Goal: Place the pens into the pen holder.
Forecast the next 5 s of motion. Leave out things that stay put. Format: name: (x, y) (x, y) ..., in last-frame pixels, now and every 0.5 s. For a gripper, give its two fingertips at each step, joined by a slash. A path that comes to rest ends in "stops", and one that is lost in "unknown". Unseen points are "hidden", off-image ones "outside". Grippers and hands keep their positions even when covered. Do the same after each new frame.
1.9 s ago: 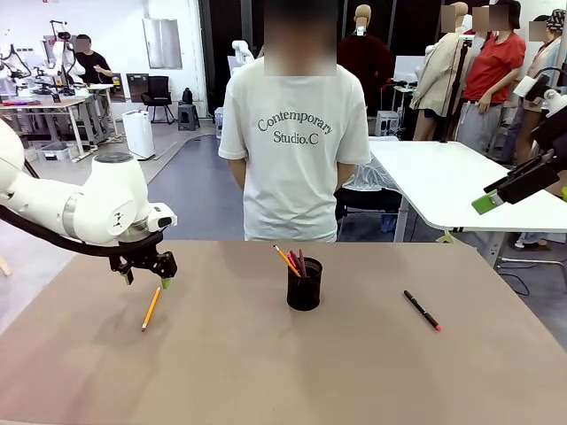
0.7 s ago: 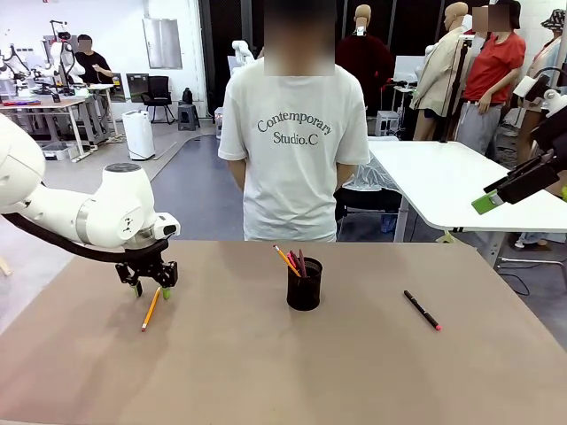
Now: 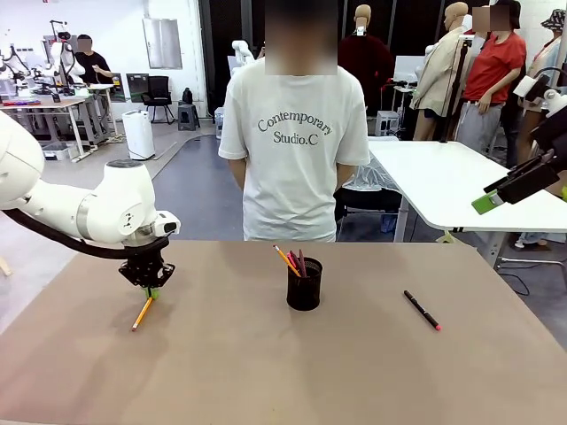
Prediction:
yellow pencil: (144, 310) (148, 307) (182, 274) (201, 261) (203, 262) (214, 255) (241, 239) (268, 227) (295, 232) (302, 239) (305, 246)
robot's left gripper: (154, 297)/(150, 297) (158, 294)/(155, 294) (183, 258)/(180, 258) (216, 244)/(215, 244) (215, 247)/(215, 246) (216, 247)/(216, 247) (250, 234)/(250, 233) (271, 208)/(271, 207) (299, 220)/(300, 219) (304, 227)/(304, 225) (306, 228)/(307, 225)

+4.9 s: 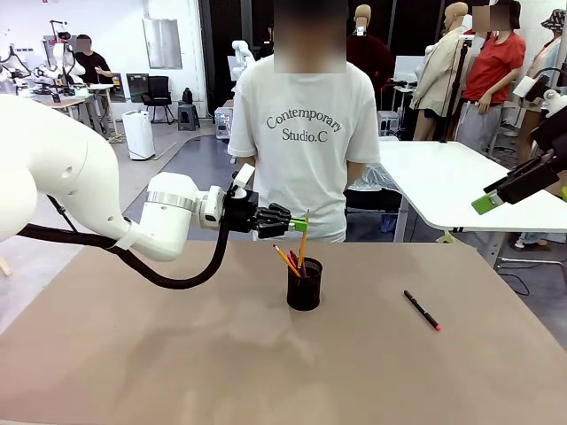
yellow pencil: (304, 240) (311, 269) (313, 275) stops
robot's left gripper: (306, 227)/(306, 226) (303, 232)/(307, 221) (287, 228)/(292, 211) (249, 228)/(254, 210) (198, 224)/(200, 205) (168, 220)/(175, 205) (160, 222)/(170, 206) stops

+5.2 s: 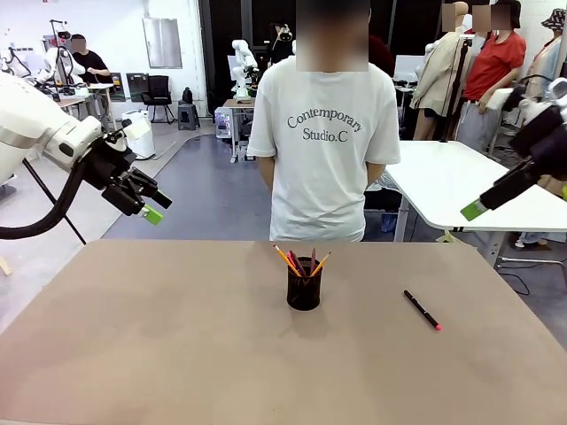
robot's right gripper: (484, 203)/(464, 216) (474, 224)/(446, 241) (474, 233)/(442, 248) (473, 235)/(440, 249) (450, 256)/(420, 269) (439, 273)/(408, 284) (437, 289)/(407, 299) (434, 293)/(405, 303) (435, 296)/(405, 305) (433, 302)/(404, 311) (431, 296)/(402, 304)

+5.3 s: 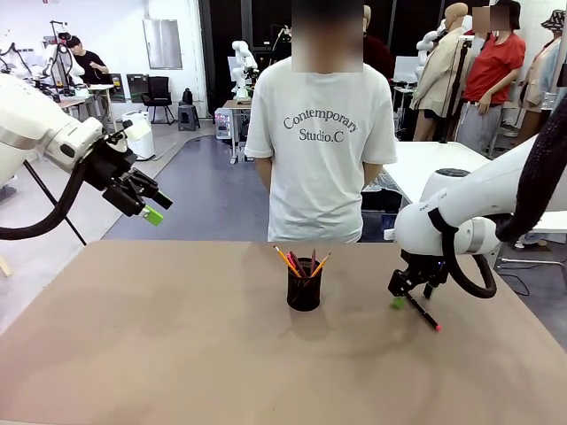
black pen with red tip: (423, 311) (423, 311) (426, 310) (411, 298) (401, 286) (399, 275) (397, 268) (394, 267) (380, 261) (360, 248) (341, 236)
robot's right gripper: (427, 297)/(398, 303) (420, 296)/(404, 300) (416, 300)/(413, 301) (403, 295)/(400, 296) (386, 265)/(384, 265) (387, 255)/(387, 254) (386, 255)/(386, 255) (387, 255)/(386, 255) (369, 249)/(368, 249) (349, 228)/(350, 229) (331, 217)/(332, 218)

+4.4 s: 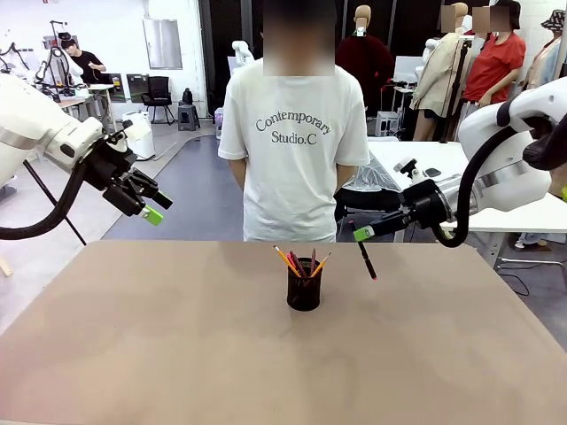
black pen with red tip: (363, 251) (345, 239) (329, 230) (321, 236) (314, 242) (305, 265) (300, 278) stops
robot's right gripper: (354, 235)/(354, 235) (335, 218)/(336, 219) (326, 214)/(327, 216) (321, 209)/(322, 211) (307, 225)/(307, 227) (307, 224)/(309, 231) (316, 213)/(321, 228) (327, 213)/(332, 227) (355, 211)/(362, 225) (387, 202)/(396, 218) (403, 200)/(412, 217)

